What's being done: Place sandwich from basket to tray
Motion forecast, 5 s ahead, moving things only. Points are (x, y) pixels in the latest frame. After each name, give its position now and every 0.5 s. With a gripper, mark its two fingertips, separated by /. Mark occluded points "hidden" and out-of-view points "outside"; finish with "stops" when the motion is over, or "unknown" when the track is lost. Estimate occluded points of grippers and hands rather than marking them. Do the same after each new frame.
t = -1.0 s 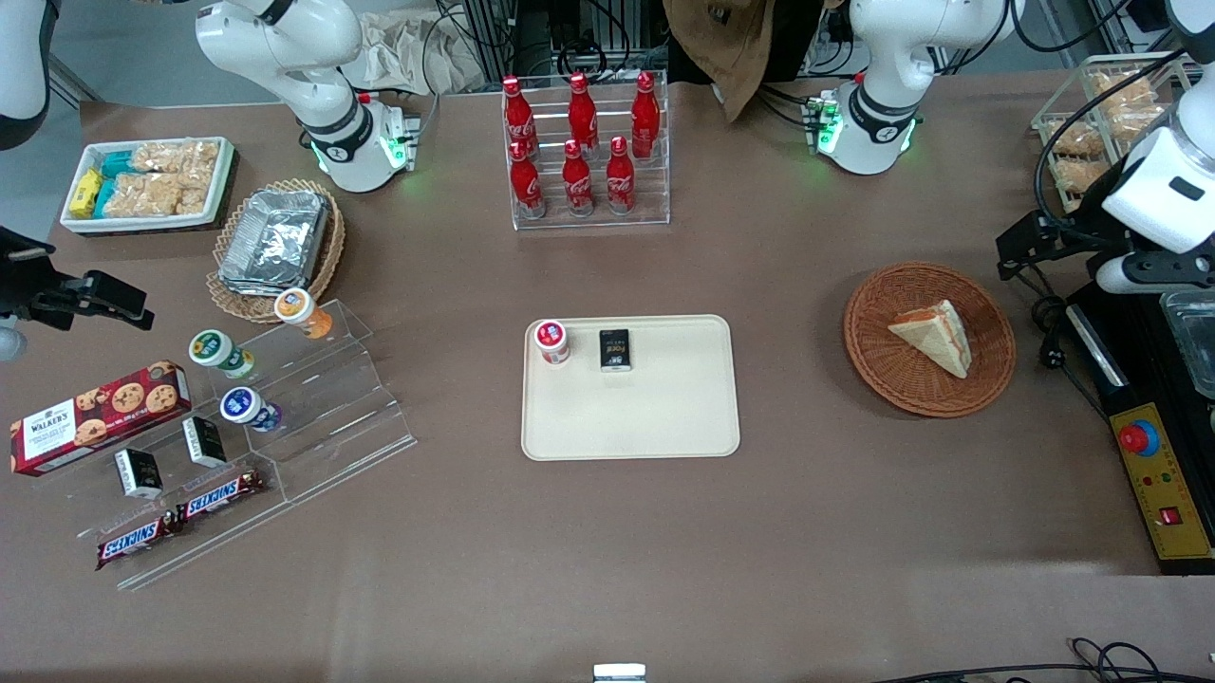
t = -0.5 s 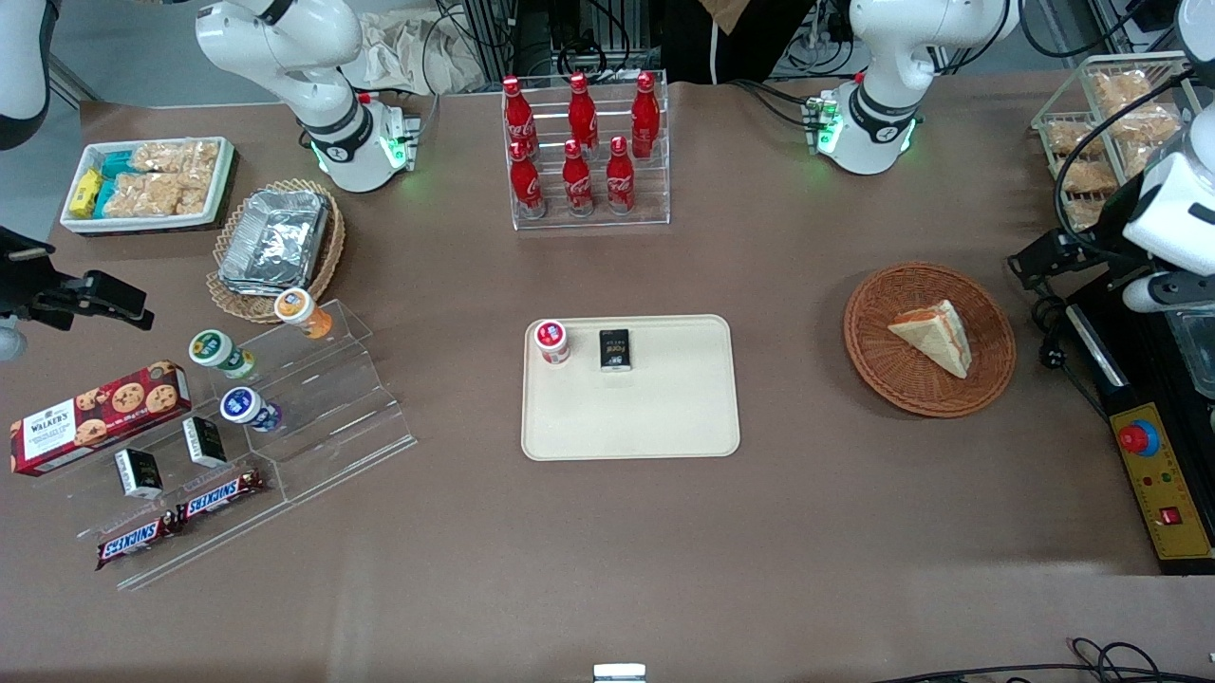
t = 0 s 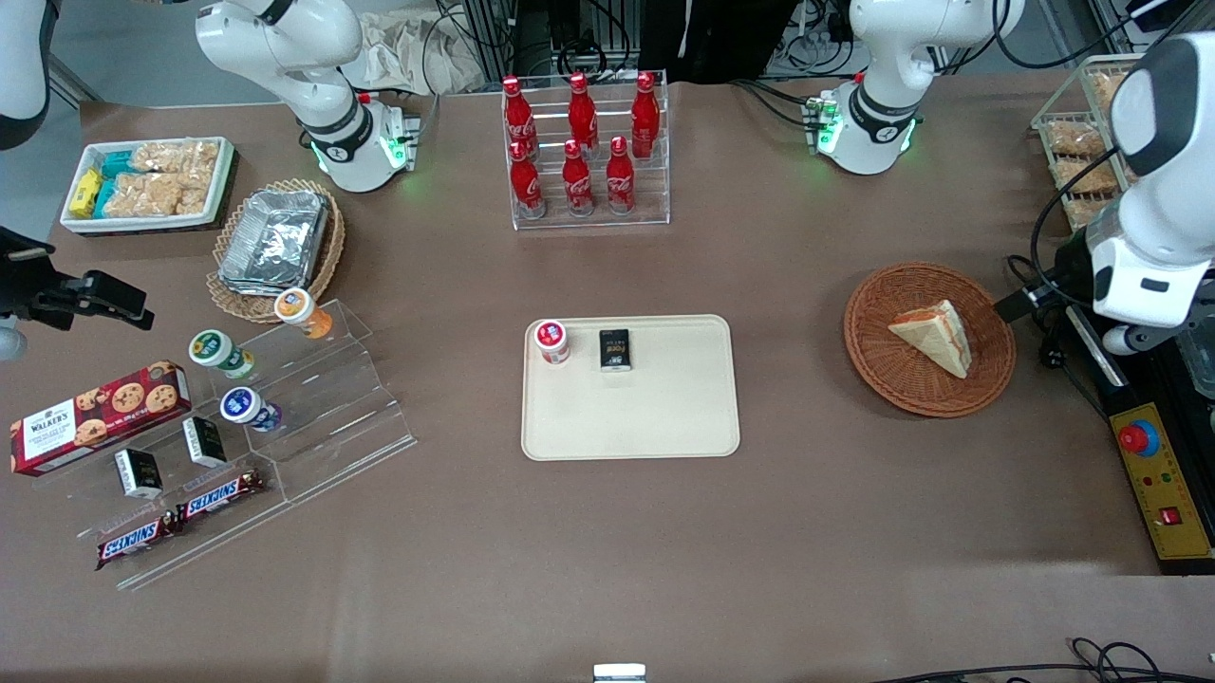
triangular sandwich: (936, 336) (936, 336) (936, 336) (936, 336) (936, 336) (939, 336) (962, 327) (956, 301) (826, 322) (728, 365) (703, 381)
gripper: (1002, 315)/(1059, 282) (982, 332)/(1015, 292) (953, 350)/(977, 308) (939, 342)/(961, 301) (936, 341)/(956, 302) (935, 342)/(944, 323) (956, 332)/(964, 322) (976, 285)/(991, 276) (798, 289)/(816, 287) (708, 345)/(723, 346) (696, 369)/(710, 370)

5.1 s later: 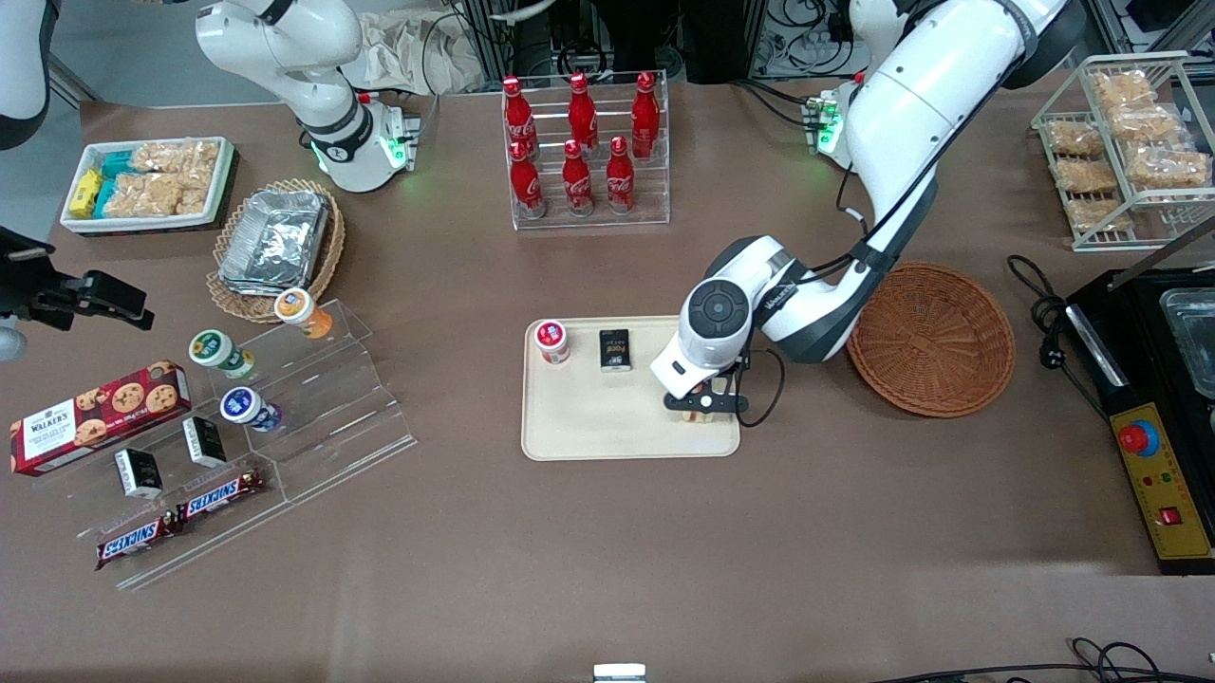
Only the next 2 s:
gripper: (694, 370)/(710, 371) (684, 373)/(725, 374) (700, 376)/(757, 374) (855, 292)/(930, 279) unknown

